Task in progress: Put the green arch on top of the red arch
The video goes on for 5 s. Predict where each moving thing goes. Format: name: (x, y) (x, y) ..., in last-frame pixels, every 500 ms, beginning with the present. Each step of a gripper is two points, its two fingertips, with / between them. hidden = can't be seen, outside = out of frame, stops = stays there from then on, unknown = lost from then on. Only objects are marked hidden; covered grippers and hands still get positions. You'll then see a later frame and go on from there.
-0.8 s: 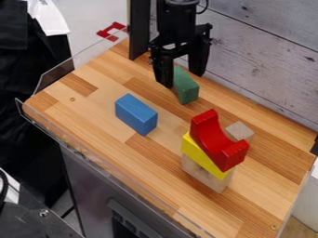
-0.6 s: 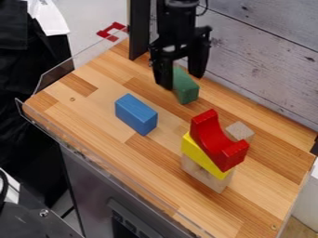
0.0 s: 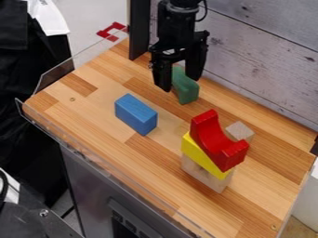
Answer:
green arch block: (183, 85) (183, 85) (183, 85) (178, 87) (179, 89) (192, 74) (223, 74) (249, 74) (249, 83) (243, 94) (237, 105)
black robot gripper: (165, 90)/(194, 79) (166, 86)/(198, 78) (166, 89)/(197, 80) (165, 96)/(191, 87) (167, 99)/(191, 90) (179, 86)/(205, 77) (206, 90)/(237, 79) (231, 93)/(264, 80) (230, 102)/(264, 88) (224, 113)/(259, 100) (219, 125)/(254, 111)

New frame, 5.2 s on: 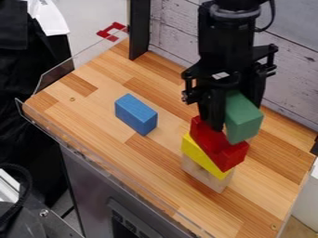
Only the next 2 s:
green arch block: (235, 110) (231, 112) (230, 116) (230, 118) (228, 121)
black robot gripper: (217, 129)/(252, 115) (214, 132)/(249, 117) (214, 136)/(249, 120) (212, 138)/(250, 122) (209, 141)/(252, 124)

